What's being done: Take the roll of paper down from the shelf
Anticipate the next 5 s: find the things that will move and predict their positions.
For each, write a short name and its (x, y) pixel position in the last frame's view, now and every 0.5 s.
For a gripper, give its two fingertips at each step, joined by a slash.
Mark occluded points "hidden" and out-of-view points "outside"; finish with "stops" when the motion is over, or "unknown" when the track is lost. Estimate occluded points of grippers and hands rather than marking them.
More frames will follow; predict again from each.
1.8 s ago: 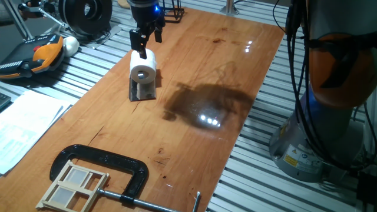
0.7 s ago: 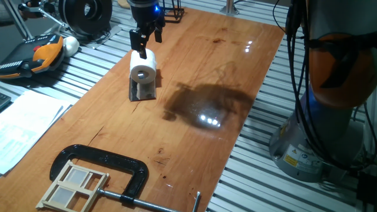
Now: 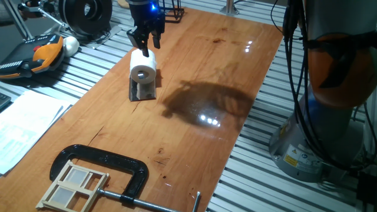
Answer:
gripper: (148, 54)/(158, 47) (149, 53)/(156, 49) (149, 53)/(156, 49) (145, 53)/(153, 49) (141, 52)/(149, 49) (136, 46)/(144, 44) (139, 43)/(139, 43) (136, 40)/(138, 40) (131, 38)/(140, 36) (129, 39)/(142, 37) (128, 42)/(147, 40)

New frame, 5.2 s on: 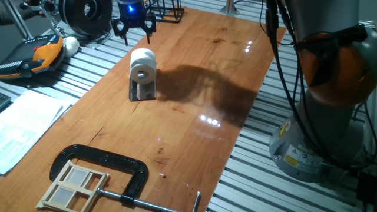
gripper: (128, 43)/(147, 41) (127, 47)/(147, 46) (127, 48)/(146, 47) (126, 48)/(147, 46) (124, 47)/(148, 45) (123, 52)/(146, 50) (126, 60)/(149, 59) (127, 61)/(150, 60) (130, 64)/(153, 62) (131, 68)/(152, 66) (133, 69)/(149, 67)

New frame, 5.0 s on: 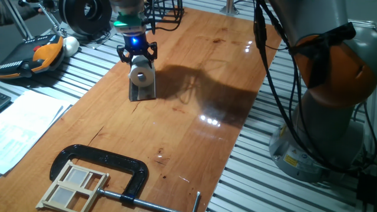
white paper roll: (141, 70) (141, 71) (142, 77) (143, 81) (143, 84) (143, 86) (143, 87) (144, 88) (144, 92) (144, 95) (144, 97)
gripper: (133, 69)/(149, 67) (133, 69)/(149, 68) (134, 74)/(150, 73) (135, 78)/(151, 77) (136, 81)/(152, 81) (135, 83)/(152, 83) (136, 84)/(152, 85) (136, 85)/(153, 84) (136, 85)/(153, 84) (136, 87)/(153, 86) (135, 96)/(152, 93)

